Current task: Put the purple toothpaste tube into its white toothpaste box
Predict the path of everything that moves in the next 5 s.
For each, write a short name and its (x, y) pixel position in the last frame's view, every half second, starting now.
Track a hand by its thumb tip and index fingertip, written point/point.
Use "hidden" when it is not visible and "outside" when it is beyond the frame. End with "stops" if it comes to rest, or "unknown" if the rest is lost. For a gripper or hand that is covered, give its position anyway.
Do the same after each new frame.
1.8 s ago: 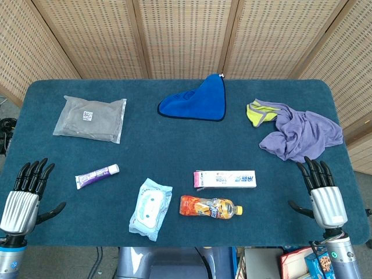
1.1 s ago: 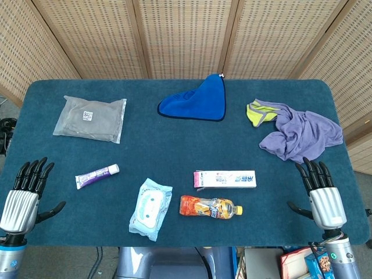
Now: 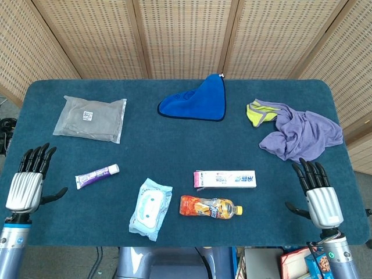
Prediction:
purple toothpaste tube: (97, 176) (97, 176) (97, 176) (97, 176) (97, 176) (97, 176) (99, 176) (99, 172) (98, 166) (97, 161) (88, 155)
left robot hand: (67, 188)/(56, 147) (74, 183)/(71, 150) (88, 181)/(87, 160) (92, 183)/(90, 163) (95, 184)/(93, 166) (97, 184)/(94, 168) (99, 183)/(96, 171) (100, 177)/(96, 170) (99, 171)/(95, 164) (98, 164)/(95, 156) (88, 158)/(87, 148)
right robot hand: (285, 203)/(292, 164) (285, 203)/(292, 164) (285, 203)/(292, 164) (285, 203)/(293, 164) (286, 203)/(294, 164) (287, 203)/(295, 164) (287, 203)/(296, 164) (288, 203)/(297, 164) (287, 203)/(296, 164) (284, 204)/(292, 166) (271, 199)/(273, 158)

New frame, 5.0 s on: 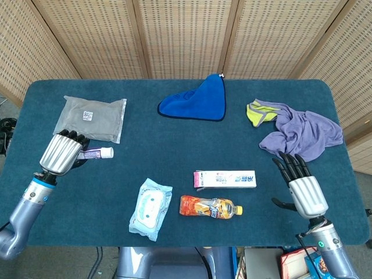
purple toothpaste tube: (88, 155) (87, 153) (87, 152) (87, 152) (87, 153) (88, 153) (90, 154) (98, 156) (108, 159) (117, 164) (125, 170)
white toothpaste box: (225, 179) (225, 179) (225, 179) (225, 179) (225, 179) (225, 180) (222, 179) (213, 178) (201, 178) (192, 180) (187, 181)
left robot hand: (88, 158)/(87, 148) (87, 156)/(86, 146) (87, 156)/(86, 146) (87, 156)/(86, 146) (87, 156)/(86, 146) (88, 157)/(87, 147) (90, 158)/(90, 148) (98, 160)/(98, 150) (107, 164)/(111, 152) (114, 168)/(121, 156) (122, 174)/(131, 162)
right robot hand: (271, 199)/(273, 158) (257, 199)/(248, 159) (243, 198)/(231, 159) (231, 196)/(218, 159) (225, 194)/(214, 160) (222, 191)/(217, 167) (219, 189)/(216, 168) (210, 189)/(207, 165) (200, 190)/(195, 165) (192, 192)/(187, 166) (186, 193)/(181, 167)

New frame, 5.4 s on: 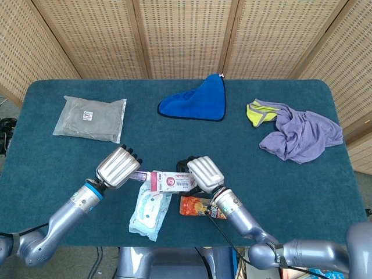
purple toothpaste tube: (133, 175) (138, 177) (144, 178) (152, 179) (160, 181) hidden hidden hidden hidden hidden hidden
white toothpaste box: (184, 182) (181, 183) (179, 183) (178, 183) (177, 183) (175, 180) (175, 176) (176, 174) (184, 168) (202, 160) (234, 159)
left robot hand: (130, 178)/(139, 167) (133, 180)/(142, 168) (137, 182)/(146, 171) (143, 183)/(151, 171) (148, 184)/(156, 171) (149, 181)/(162, 159) (143, 178)/(163, 150) (147, 177)/(169, 148) (143, 172)/(166, 143) (128, 166)/(149, 135) (101, 167)/(114, 133)
right robot hand: (181, 194)/(177, 169) (180, 194)/(176, 170) (177, 194)/(174, 169) (172, 194)/(170, 169) (168, 194)/(166, 170) (166, 191)/(163, 166) (169, 188)/(167, 163) (169, 185)/(169, 161) (177, 179)/(179, 155) (195, 170)/(198, 148) (227, 168)/(229, 147)

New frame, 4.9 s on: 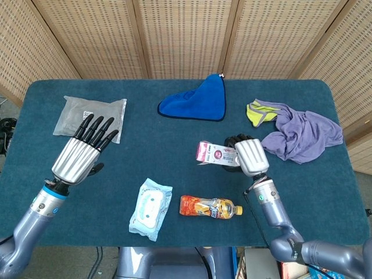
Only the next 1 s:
white toothpaste box: (230, 157) (250, 166) (254, 174)
left robot hand: (103, 164)/(118, 131) (91, 175)/(101, 141) (86, 180)/(95, 146)
right robot hand: (223, 167)/(225, 145) (245, 175)/(245, 154) (252, 184)/(249, 157)

